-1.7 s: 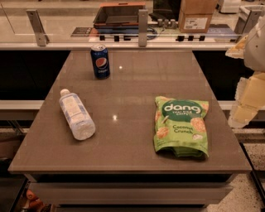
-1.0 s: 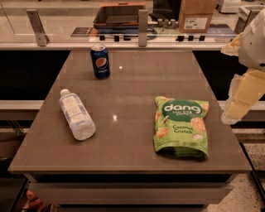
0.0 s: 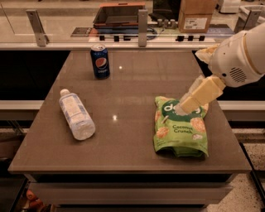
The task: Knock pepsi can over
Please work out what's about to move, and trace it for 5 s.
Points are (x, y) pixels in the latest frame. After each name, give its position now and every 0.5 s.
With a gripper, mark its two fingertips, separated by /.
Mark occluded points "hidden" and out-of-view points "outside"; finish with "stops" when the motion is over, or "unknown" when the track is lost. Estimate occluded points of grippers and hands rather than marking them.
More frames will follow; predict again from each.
robot gripper: (178, 111)/(197, 54) (158, 105)/(186, 56) (140, 94)/(178, 50) (132, 85)/(173, 43) (123, 80)/(163, 43) (113, 78)/(151, 45) (104, 76)/(139, 48) (95, 72)/(128, 46) (89, 69)/(120, 46) (86, 68)/(114, 48) (87, 67)/(106, 52)

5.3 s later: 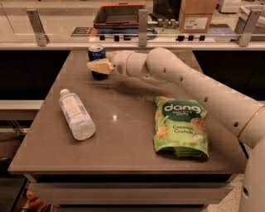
blue pepsi can: (98, 63) (96, 63) (96, 63) (97, 62) (102, 57) (106, 55) (109, 55) (108, 61) (107, 66) (105, 68) (104, 70)
robot gripper: (89, 65)/(101, 55) (89, 65)/(98, 56) (88, 65)/(97, 56) (89, 63)/(98, 55) (94, 59)/(103, 51) (98, 57)/(106, 49) (101, 58)/(108, 50) (101, 65)/(107, 56) (100, 71)/(105, 62) (99, 74)/(103, 64) (97, 75)/(102, 66)

